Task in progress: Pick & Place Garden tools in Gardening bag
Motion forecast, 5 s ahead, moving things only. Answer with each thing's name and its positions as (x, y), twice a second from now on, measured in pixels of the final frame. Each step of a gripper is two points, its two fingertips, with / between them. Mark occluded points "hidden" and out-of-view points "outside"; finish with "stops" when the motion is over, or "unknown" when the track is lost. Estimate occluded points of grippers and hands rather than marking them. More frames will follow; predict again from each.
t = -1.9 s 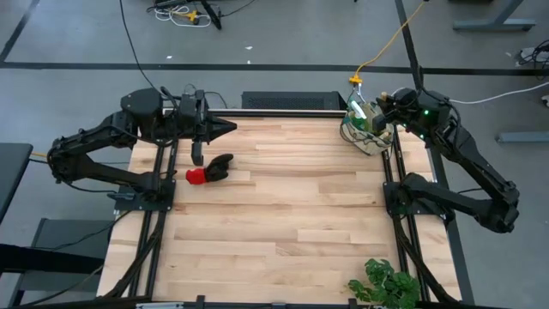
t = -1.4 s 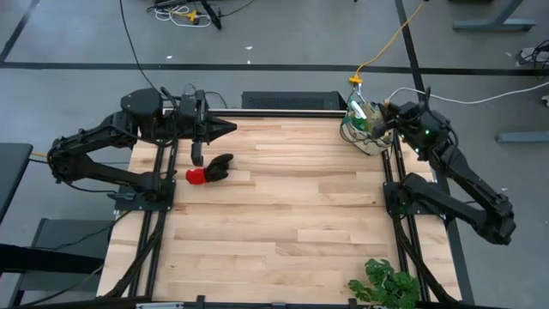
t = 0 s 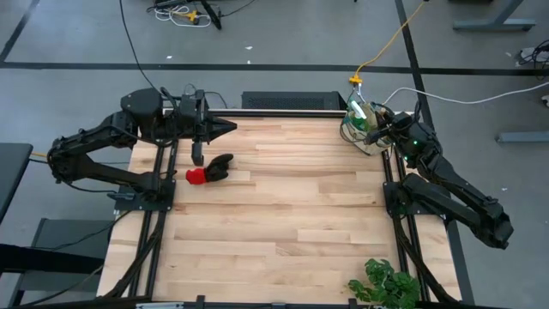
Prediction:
robot's left gripper: (237, 126)/(237, 126) (237, 126)/(237, 126) (237, 126)/(237, 126) (237, 125)/(237, 125) (237, 123)/(237, 123) (237, 122)/(237, 122) (237, 123)/(237, 123) (236, 127)/(236, 127) (234, 137)/(234, 137) (234, 142)/(235, 147) (229, 141)/(235, 153)
robot's right gripper: (375, 111)/(379, 110) (375, 113)/(379, 112) (370, 115)/(381, 111) (365, 116)/(376, 110) (377, 101)/(389, 95) (367, 104)/(375, 95) (355, 115)/(359, 104) (347, 132)/(348, 118) (342, 140)/(341, 125) (334, 144)/(333, 129) (333, 144)/(333, 130)

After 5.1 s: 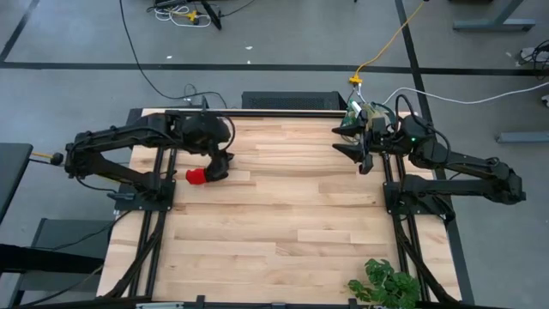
robot's left gripper: (228, 142)/(233, 155) (227, 152)/(231, 167) (223, 163)/(227, 176) (221, 162)/(225, 175) (219, 161)/(224, 174) (223, 169)/(224, 182) (224, 171)/(225, 184) stops
robot's right gripper: (333, 144)/(332, 130) (329, 147)/(329, 133) (323, 149)/(323, 135) stops

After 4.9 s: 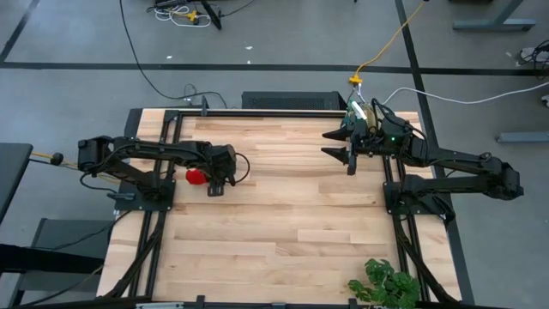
red and black gardening glove: (210, 170) (210, 170) (211, 171) (217, 170) (238, 158) (259, 147) (267, 141) (272, 142) (274, 143) (276, 148) (277, 148)
robot's left gripper: (225, 172)/(225, 181) (225, 174)/(225, 179) (225, 177)/(225, 178) (233, 172)/(233, 172) (254, 153)/(254, 154) (264, 138)/(264, 139) (272, 130)/(272, 130) (276, 127)/(276, 127) (277, 128)/(277, 128) (276, 136)/(276, 136) (275, 139)/(275, 140)
robot's right gripper: (321, 148)/(323, 136) (321, 148)/(323, 136) (321, 148)/(323, 136) (321, 148)/(323, 136) (321, 148)/(323, 136) (322, 144)/(323, 132) (328, 133)/(327, 121) (334, 122)/(332, 109) (314, 126)/(312, 112) (302, 135)/(300, 121) (303, 143)/(299, 128)

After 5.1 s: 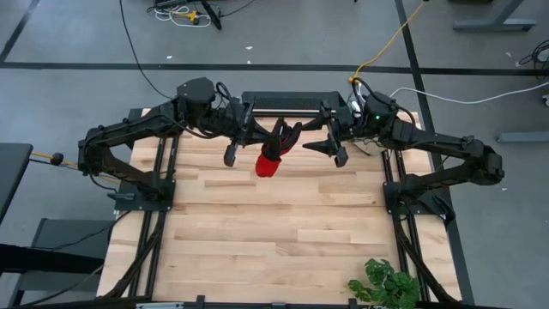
red and black gardening glove: (277, 148) (274, 154) (274, 155) (273, 156) (272, 156) (272, 155) (273, 153) (276, 145) (277, 145) (293, 154) (306, 145)
robot's left gripper: (275, 139)/(275, 139) (275, 139)/(275, 139) (275, 140)/(275, 140) (275, 140)/(275, 140) (275, 140)/(275, 140) (275, 140)/(275, 140) (275, 139)/(274, 141) (269, 132)/(268, 133) (269, 131)/(269, 133) (270, 121)/(268, 136) (260, 121)/(259, 135)
robot's right gripper: (303, 145)/(299, 129) (303, 146)/(298, 130) (298, 149)/(292, 132) (294, 158)/(287, 142) (293, 155)/(289, 144) (292, 151)/(290, 147) (291, 149)/(291, 149) (299, 143)/(298, 142) (299, 141)/(299, 141) (299, 141)/(299, 141) (310, 137)/(310, 136)

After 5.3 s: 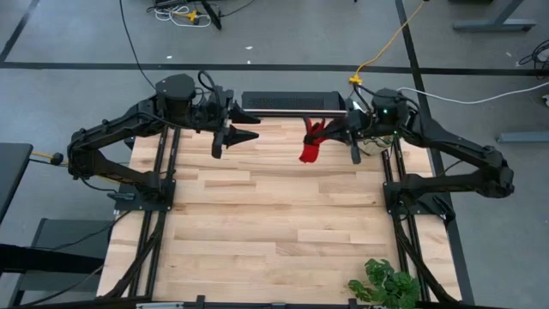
red and black gardening glove: (314, 140) (327, 143) (342, 138) (362, 127) (372, 120) (382, 112) (389, 106) (390, 103) (388, 106) (386, 111) (385, 116)
robot's right gripper: (322, 135)/(322, 135) (336, 143)/(336, 143) (353, 133)/(353, 133) (377, 116)/(377, 116) (396, 104)/(396, 103) (398, 97)/(398, 97) (402, 95)/(402, 95) (404, 89)/(404, 89) (403, 92)/(403, 92) (395, 100)/(395, 100) (392, 107)/(392, 107)

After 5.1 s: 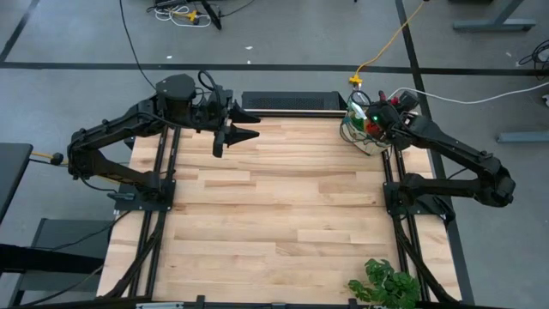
robot's right gripper: (391, 108)/(391, 108) (393, 103)/(393, 103) (391, 106)/(391, 106) (389, 113)/(389, 113) (381, 117)/(386, 112) (380, 108)/(391, 99) (358, 114)/(366, 103) (350, 115)/(354, 109) (342, 110)/(343, 108) (328, 108)/(329, 108) (304, 145)/(304, 145)

